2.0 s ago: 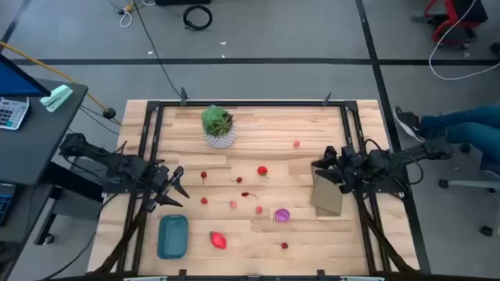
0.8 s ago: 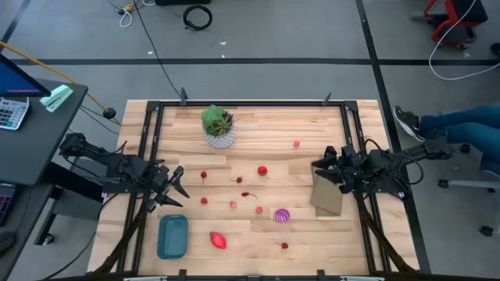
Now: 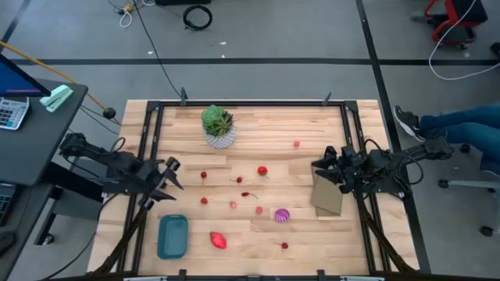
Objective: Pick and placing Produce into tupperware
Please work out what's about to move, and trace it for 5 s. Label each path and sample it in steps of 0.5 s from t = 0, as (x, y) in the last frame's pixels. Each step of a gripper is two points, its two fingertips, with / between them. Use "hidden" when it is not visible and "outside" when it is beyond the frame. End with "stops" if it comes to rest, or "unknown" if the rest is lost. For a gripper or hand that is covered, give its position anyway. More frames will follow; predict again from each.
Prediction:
robot's left gripper: (181, 189)/(175, 199) (179, 156)/(175, 164) (159, 134)/(155, 144) (164, 138)/(162, 148) (177, 139)/(176, 150) (193, 153)/(193, 164) (203, 172)/(204, 183) (198, 173)/(201, 182) (200, 180)/(204, 187) stops
robot's right gripper: (315, 172)/(311, 164) (316, 166)/(313, 160) (350, 148)/(342, 138) (299, 163)/(302, 153) (257, 191)/(261, 181) (255, 207)/(258, 198) stops

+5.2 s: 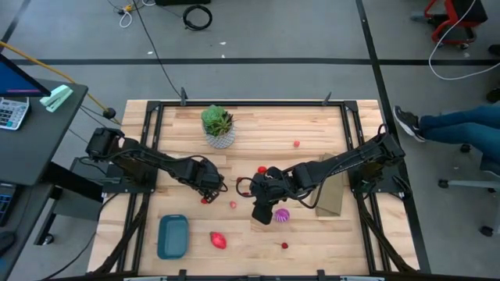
robot's left gripper: (202, 182)/(206, 186) (203, 181)/(206, 184) (204, 182)/(205, 183) (204, 182)/(205, 183) (204, 181)/(205, 184) (196, 183)/(199, 189) (198, 178)/(201, 184) (202, 176)/(205, 182) (201, 177)/(204, 182) (202, 179)/(202, 179) (187, 195)/(188, 195)

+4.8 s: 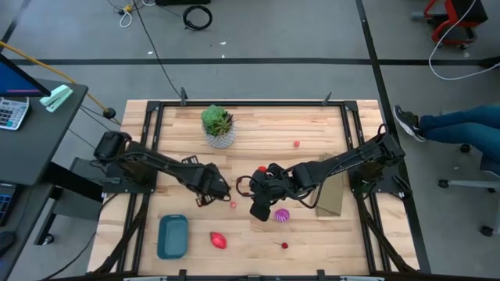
robot's left gripper: (198, 180)/(198, 181) (166, 235)/(166, 235) (169, 236)/(169, 236) (174, 234)/(174, 234) (172, 231)/(174, 234) (166, 216)/(169, 220) (176, 207)/(178, 210) (178, 203)/(181, 206) stops
robot's right gripper: (252, 199)/(256, 189) (252, 199)/(256, 189) (252, 198)/(256, 189) (250, 195)/(254, 185) (246, 190)/(250, 181) (262, 177)/(268, 167) (268, 181)/(275, 173) (264, 181)/(271, 173) stops

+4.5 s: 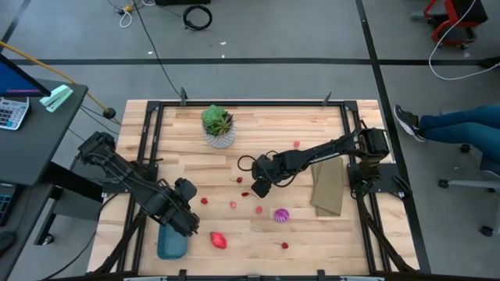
round red tomato: hidden hidden hidden hidden (227, 203) (199, 223) (186, 225) (180, 215) (180, 224) (180, 226) (184, 228)
dark red chili pepper: (246, 194) (246, 194) (246, 194) (243, 205) (239, 216) (236, 227) stops
robot's left gripper: (180, 203)/(182, 205) (180, 202)/(182, 205) (180, 202)/(182, 205) (180, 202)/(183, 205) (183, 199)/(185, 200) (176, 172)/(176, 172) (173, 154)/(173, 155) stops
robot's right gripper: (261, 183)/(268, 176) (262, 181)/(268, 174) (263, 180)/(267, 176) (265, 178)/(266, 177) (239, 200)/(239, 200) (209, 229)/(209, 229) (188, 241)/(188, 240) (186, 221)/(186, 221) (185, 227)/(185, 227) stops

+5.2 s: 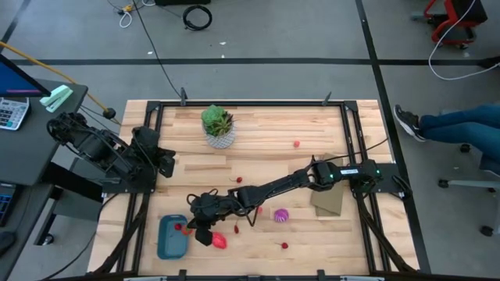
dark red cherry: (178, 226) (178, 226) (178, 226) (178, 226) (178, 226) (178, 226) (179, 226) (187, 227) (209, 228) stops
round red tomato: (186, 229) hidden hidden hidden (213, 246) stops
pink-red toy sweet potato: (218, 240) (218, 240) (221, 239) (227, 238) (233, 236) stops
teal tupperware container: (173, 237) (173, 237) (173, 237) (173, 237) (173, 237) (173, 237) (174, 237) (179, 237) (195, 239) stops
robot's left gripper: (175, 153)/(176, 153) (175, 153)/(175, 153) (175, 153)/(175, 153) (176, 177)/(177, 177) (150, 218)/(150, 218) (141, 244)/(141, 244) (152, 241)/(152, 241) (167, 236)/(167, 236) (178, 231)/(178, 231) (169, 211)/(170, 212) (185, 196)/(188, 200)
robot's right gripper: (187, 227)/(188, 226) (180, 222)/(180, 220) (180, 226)/(181, 217) (197, 231)/(198, 223) (227, 218)/(228, 212) (232, 205)/(233, 205) (237, 210)/(237, 210) (238, 212)/(238, 211) (239, 211)/(239, 211) (245, 212)/(245, 212) (245, 212)/(245, 212)

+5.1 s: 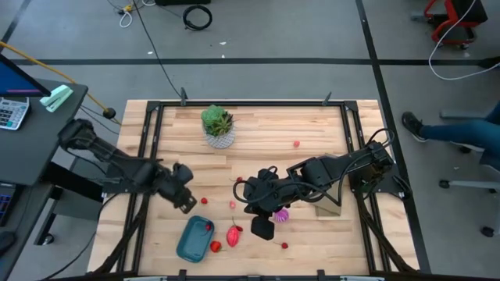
robot's left gripper: (186, 192)/(191, 197) (195, 199)/(201, 205) (198, 197)/(204, 204) (201, 196)/(207, 203) (201, 197)/(207, 203) (201, 197)/(207, 204) (202, 198)/(207, 204) (203, 199)/(206, 203) (204, 198)/(208, 202) (200, 209)/(203, 214) (197, 223)/(199, 228)
robot's right gripper: (245, 212)/(245, 212) (243, 206)/(243, 206) (242, 199)/(242, 199) stops

